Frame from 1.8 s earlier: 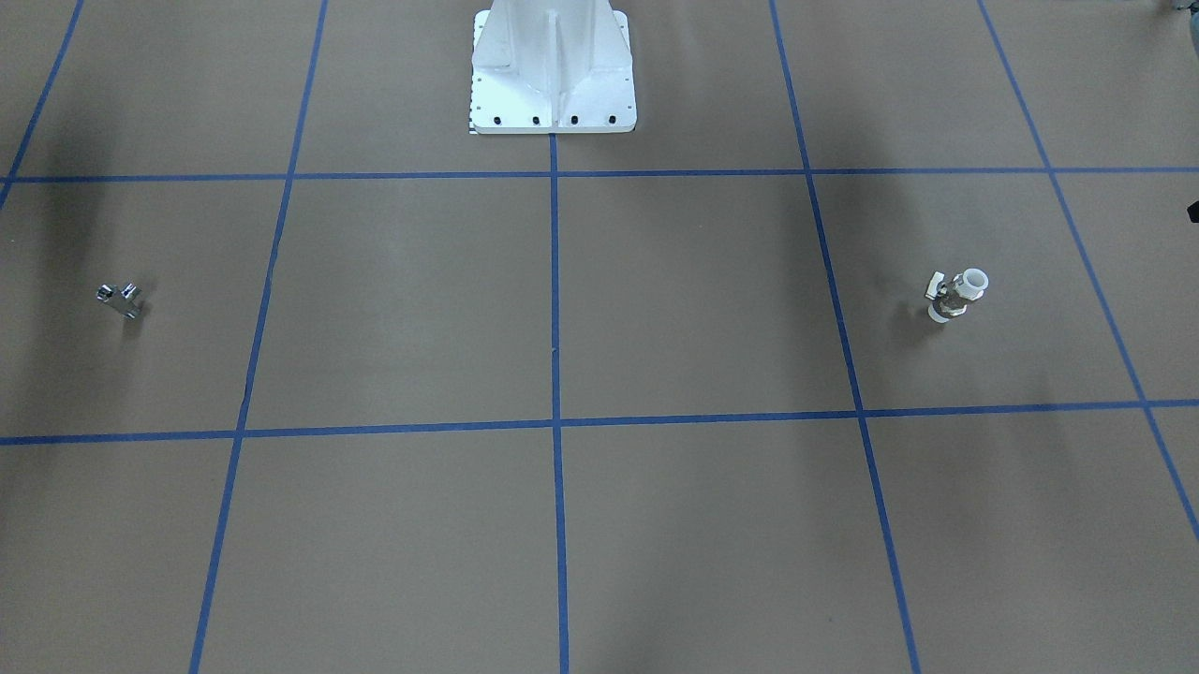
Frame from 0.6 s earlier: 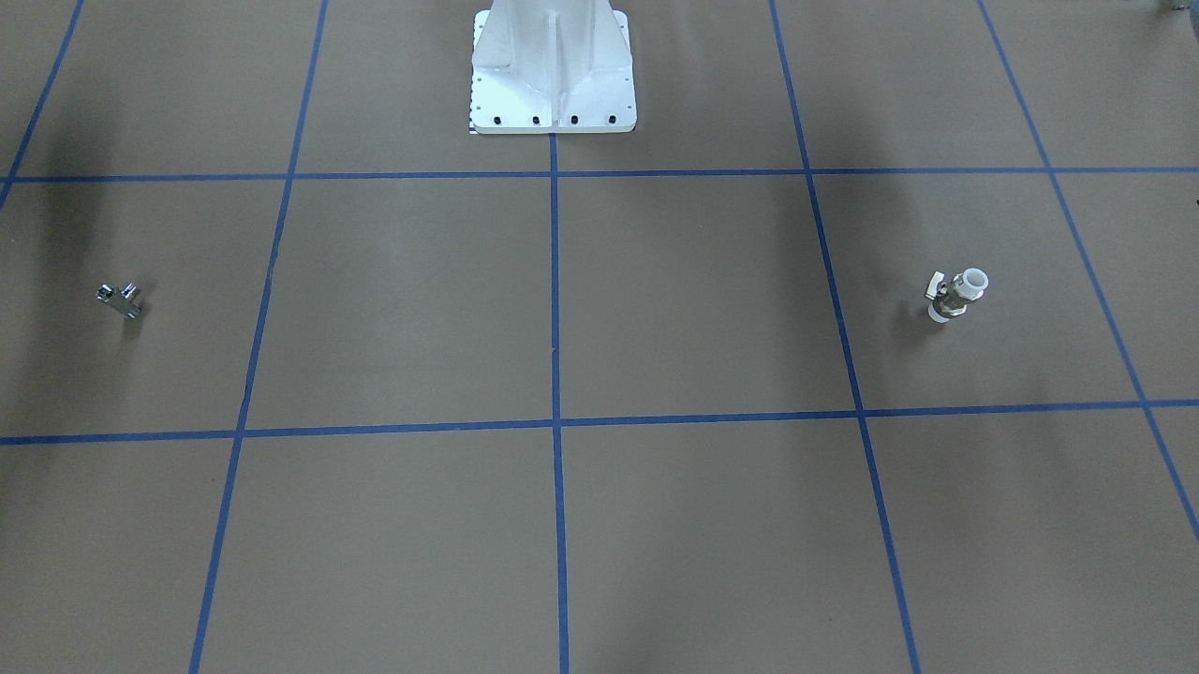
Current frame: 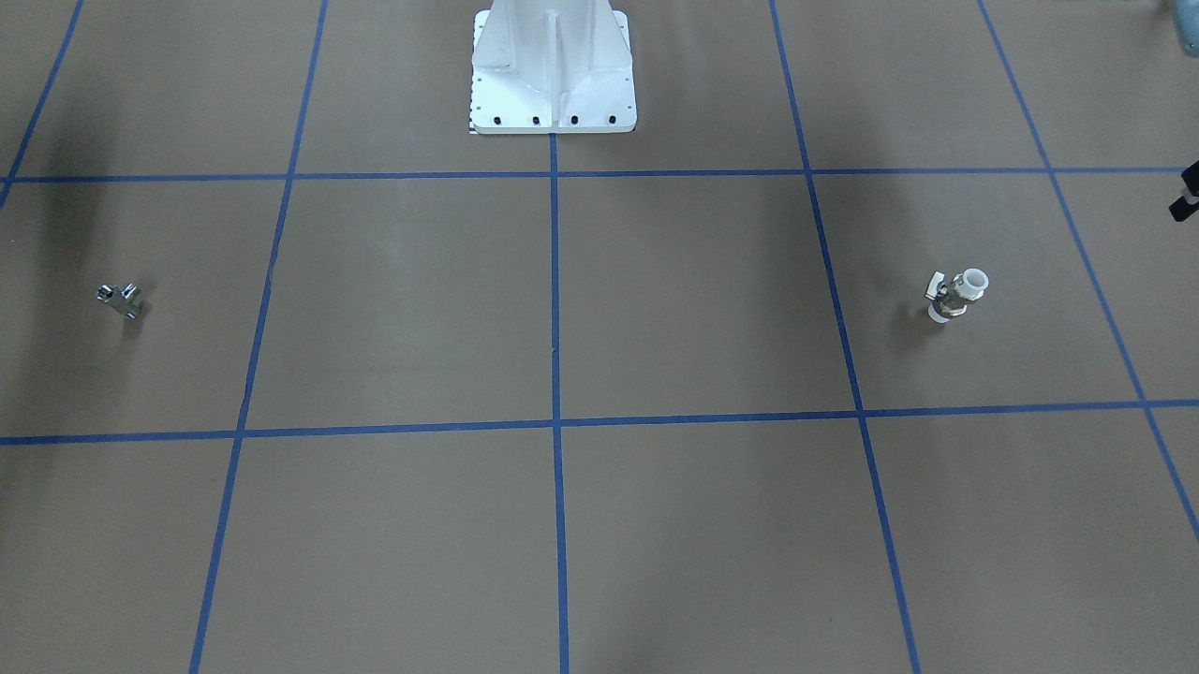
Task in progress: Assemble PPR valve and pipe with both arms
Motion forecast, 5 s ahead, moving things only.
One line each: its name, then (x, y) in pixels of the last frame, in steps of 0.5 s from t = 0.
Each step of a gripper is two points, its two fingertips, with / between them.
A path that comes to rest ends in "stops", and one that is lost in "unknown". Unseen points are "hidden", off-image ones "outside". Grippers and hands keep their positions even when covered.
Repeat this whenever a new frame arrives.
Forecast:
white PPR valve: (955, 294) (955, 294) (955, 294) (955, 294) (955, 294) (952, 292) (934, 285) (883, 285) (796, 299) (702, 323) (609, 347)
robot's left gripper: outside/(1178, 215) (1117, 256)/(1048, 254) (1023, 271)/(957, 270) (1007, 275)/(946, 275) (1007, 281)/(948, 282) (993, 287)/(954, 289) (980, 285)/(955, 286) (932, 273)/(908, 274) (800, 276)/(774, 280) (622, 316)/(594, 321) (564, 356)/(536, 361)

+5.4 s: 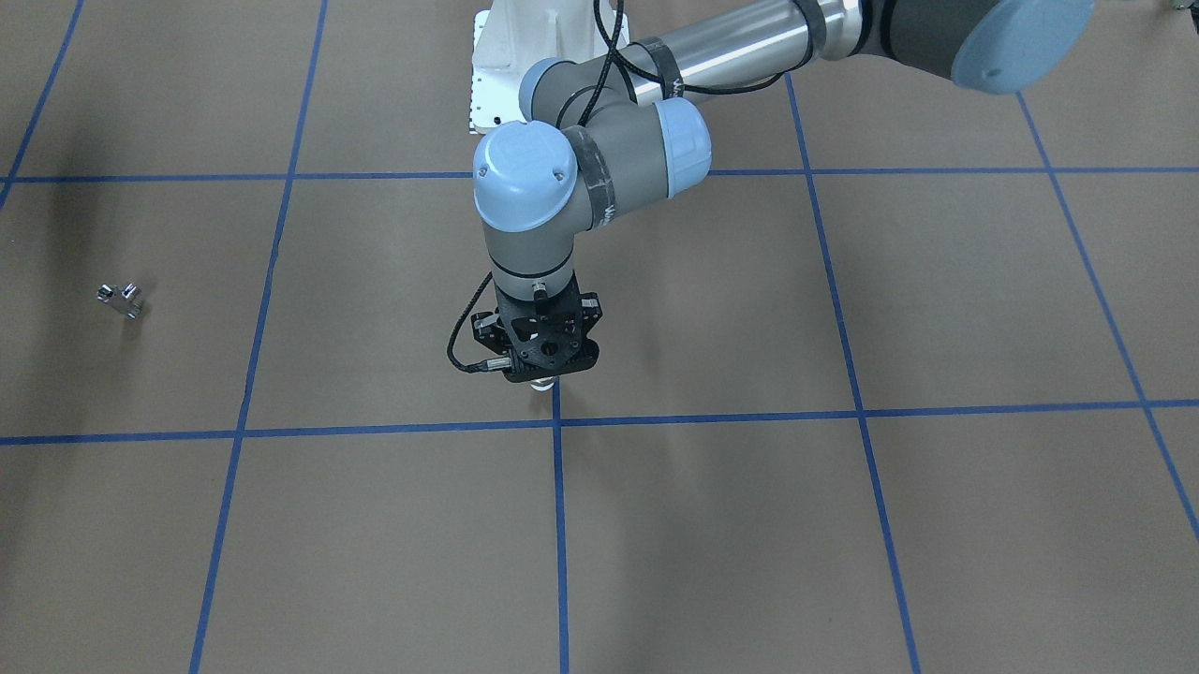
robot's left gripper: (556, 352)/(529, 357) (562, 352)/(535, 357) (568, 354)/(541, 360) (574, 355)/(541, 361) (594, 345)/(530, 355) (726, 294)/(660, 295) (914, 264)/(845, 257) (944, 258)/(873, 250) stops
robot's right gripper: outside outside outside outside outside (37, 287)/outside (121, 279)/(53, 289) (128, 287)/(64, 295) (131, 298)/(70, 306) stops

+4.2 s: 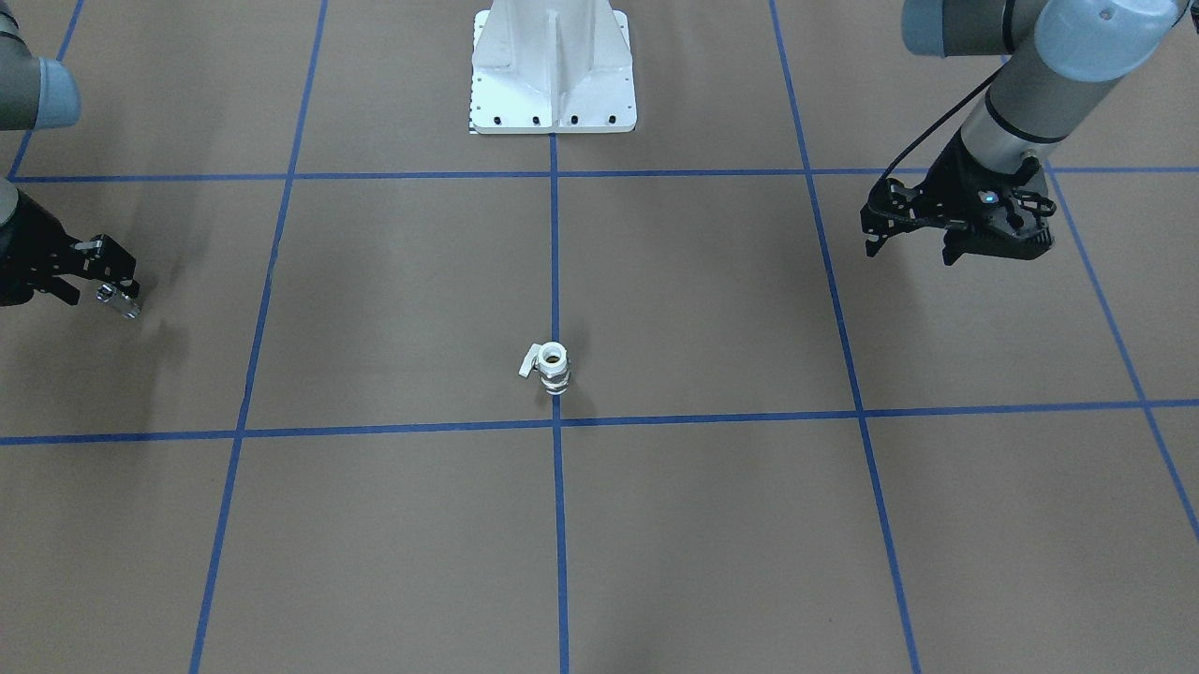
small metal pipe fitting: (120, 298) (120, 298) (120, 298) (120, 298) (166, 322) (218, 349) (342, 353) (473, 353) (556, 353) stops
robot's left gripper: (943, 259)/(872, 251) (943, 260)/(871, 251) (943, 260)/(871, 251) (942, 259)/(870, 251) (942, 259)/(870, 251) (950, 258)/(879, 250) (983, 260)/(910, 250) (995, 263)/(922, 252) stops
robot's right gripper: (131, 300)/(74, 307) (132, 301)/(77, 307) (131, 300)/(81, 306) (120, 301)/(100, 303) (132, 302)/(112, 305) (209, 349)/(186, 351) (380, 381)/(357, 380) (526, 371)/(503, 368) (562, 363)/(539, 359) (567, 354)/(546, 350) (565, 351)/(544, 347)

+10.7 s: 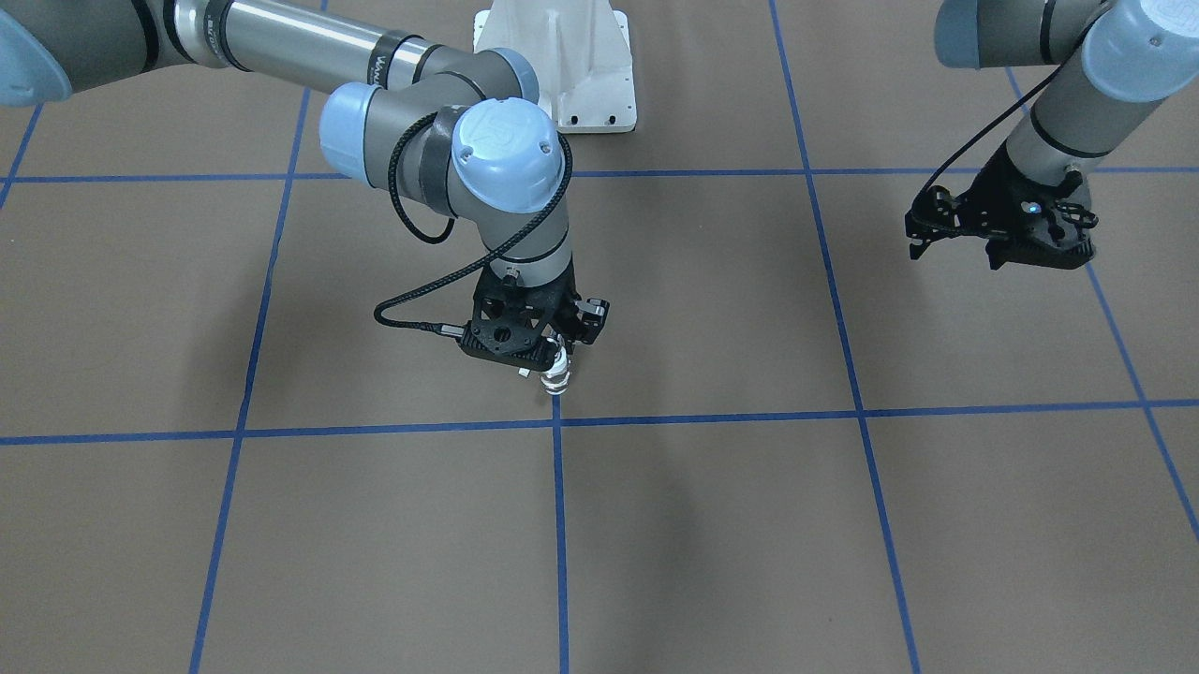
robot's left gripper: (990, 263)/(916, 254) (990, 264)/(916, 254) (997, 264)/(922, 254) (1050, 262)/(973, 251) (1158, 249)/(1075, 235) outside/(1158, 224) outside/(1172, 222) outside/(1175, 223) stops
robot's right gripper: (570, 353)/(529, 344) (583, 349)/(520, 337) (486, 341)/(411, 330) (278, 375)/(195, 373) (78, 380)/outside outside outside outside outside stops

